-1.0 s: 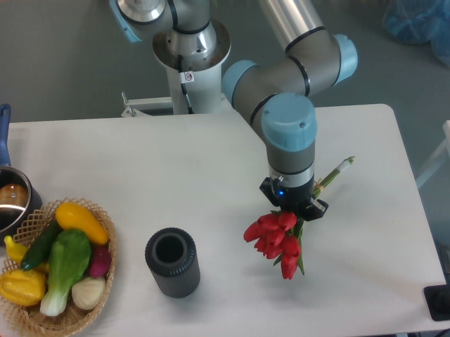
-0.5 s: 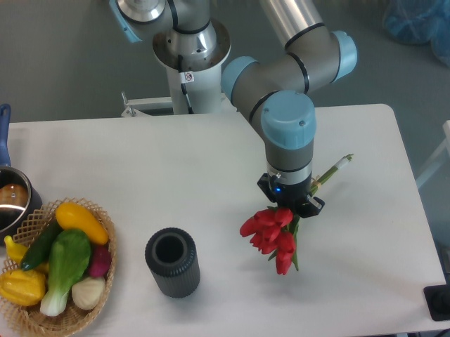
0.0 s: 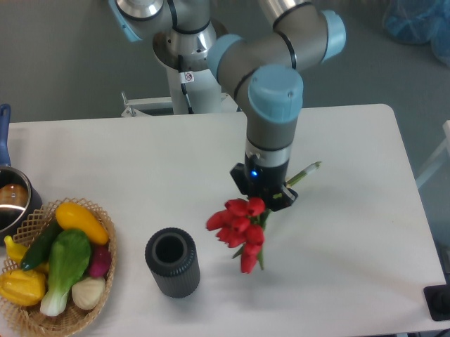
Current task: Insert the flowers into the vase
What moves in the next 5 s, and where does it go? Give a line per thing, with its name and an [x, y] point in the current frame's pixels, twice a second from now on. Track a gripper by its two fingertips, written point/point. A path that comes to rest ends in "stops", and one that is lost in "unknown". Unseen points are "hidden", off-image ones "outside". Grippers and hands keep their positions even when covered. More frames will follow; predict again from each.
red tulip bouquet: [249, 223] [219, 223] [209, 227] [212, 224] [209, 208] [199, 192] [186, 172] [180, 166] [180, 177] [174, 189] [168, 203]
gripper: [262, 211]/[262, 211] [228, 208]/[228, 208] [230, 230]/[230, 230] [228, 225]/[228, 225] [216, 212]/[215, 211] [204, 200]/[201, 197] [191, 184]/[188, 181] [180, 179]/[177, 176] [187, 197]/[184, 194] [178, 204]/[174, 199] [172, 215]/[167, 210]

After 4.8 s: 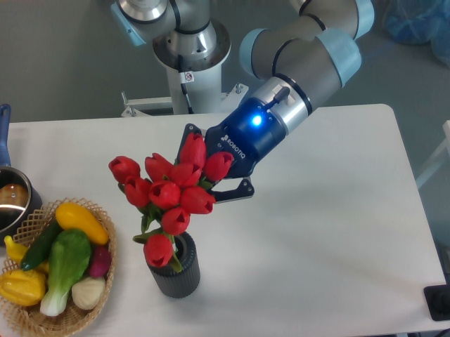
red tulip bouquet: [169, 195] [167, 212] [165, 230] [162, 238] [160, 242] [159, 246] [157, 248] [162, 252] stops
gripper: [173, 209]/[168, 204] [174, 219]/[169, 214] [175, 241]/[168, 232] [172, 246]/[163, 236] [170, 247]/[162, 236] [170, 251]/[161, 241] [169, 254]/[159, 242] [184, 258]/[153, 221] [190, 257]/[158, 221] [218, 240]/[182, 207] [259, 221]/[219, 198]

